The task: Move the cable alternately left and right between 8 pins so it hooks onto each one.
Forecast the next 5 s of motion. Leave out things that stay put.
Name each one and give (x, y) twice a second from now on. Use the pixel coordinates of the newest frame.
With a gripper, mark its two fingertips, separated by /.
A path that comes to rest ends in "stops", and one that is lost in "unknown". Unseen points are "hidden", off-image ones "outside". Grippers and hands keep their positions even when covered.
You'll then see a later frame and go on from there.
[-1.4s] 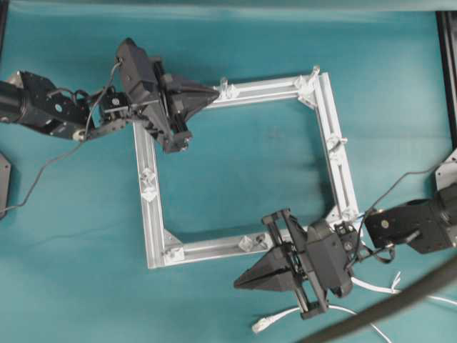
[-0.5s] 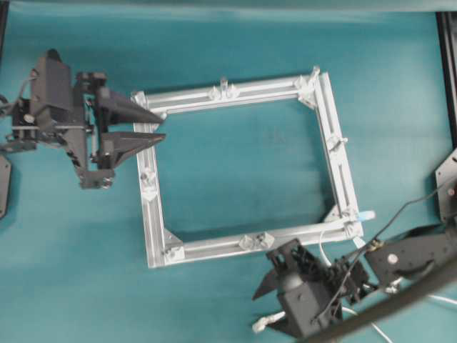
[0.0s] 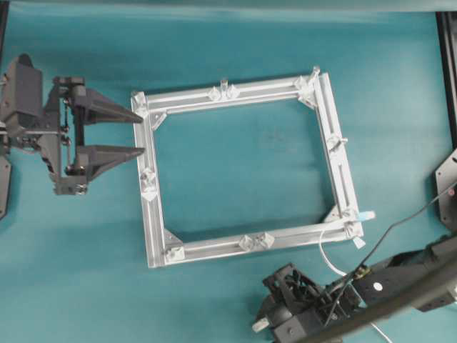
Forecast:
white cable: (371, 293) (371, 291) (371, 289) (371, 287) (358, 280) (346, 276) (343, 278) (340, 280) (332, 279) (324, 277) (316, 275)
left gripper: (143, 120)/(145, 150) (126, 133)/(126, 164) (110, 146)/(107, 179) (93, 159)/(88, 193) (70, 160)/(64, 192) (71, 154)/(66, 186) stops
right gripper: (258, 319)/(265, 328) (265, 298)/(270, 306) (273, 278)/(275, 284) (280, 257)/(280, 262) (264, 193)/(261, 199) (220, 189)/(217, 194) (208, 232)/(205, 238) (195, 276)/(192, 282) (176, 269)/(173, 274) (156, 249)/(153, 255) (136, 230)/(132, 235)

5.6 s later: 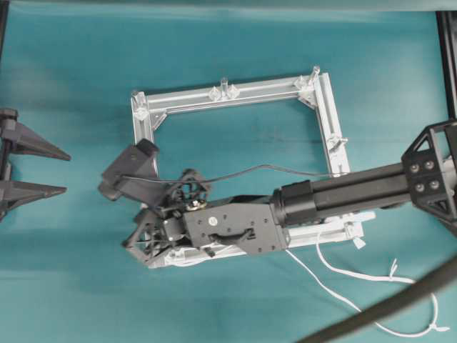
white cable: (303, 267) (292, 258) (277, 248) (267, 243) (262, 240) (252, 231) (241, 221) (233, 215) (231, 211) (228, 209) (227, 207)
left gripper: (71, 158)/(66, 189) (70, 159)/(66, 190) (71, 159)/(66, 190) (70, 159)/(66, 190) (71, 159)/(66, 190) (70, 159)/(66, 190) (70, 159)/(66, 190) (70, 160)/(66, 190) (70, 161)/(66, 191) (69, 161)/(65, 192) (58, 158)/(54, 189)
right gripper: (147, 205)/(144, 210) (171, 173)/(167, 177) (167, 132)/(162, 136) (138, 119)/(134, 124) (125, 116)/(121, 121) (126, 95)/(122, 99) (128, 74)/(123, 78) (136, 64)/(132, 68) (155, 74)/(150, 77) (173, 85)/(168, 88) (182, 98)/(177, 101)

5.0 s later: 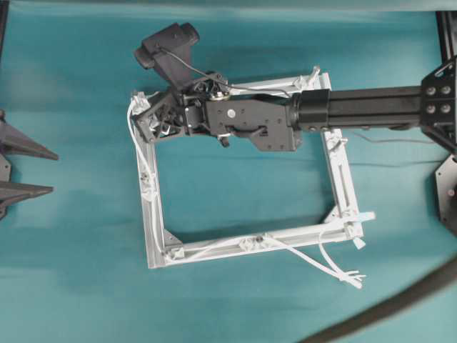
white cable: (227, 207) (226, 204) (225, 201) (223, 197) (223, 192) (223, 186) (224, 184) (224, 180) (225, 177) (225, 172) (225, 169)
left gripper: (58, 158)/(54, 189) (48, 155)/(43, 188) stops
right gripper: (182, 98)/(177, 101) (185, 110)/(180, 114) (200, 117)/(196, 121) (227, 119)/(223, 124) (255, 112)/(251, 118) (280, 99)/(277, 105) (292, 90)/(290, 96) (302, 83)/(300, 89) (310, 70)/(307, 75) (318, 65)/(315, 71) (326, 62)/(323, 68)

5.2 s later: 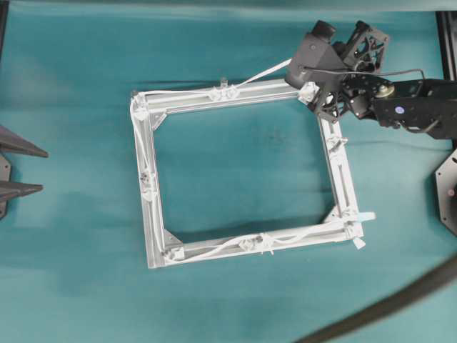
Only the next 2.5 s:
right gripper: (329, 62)/(326, 68) (335, 79)/(331, 85) (334, 87)/(330, 92) (336, 92)/(331, 98) (334, 86)/(320, 102) (332, 96)/(317, 115)

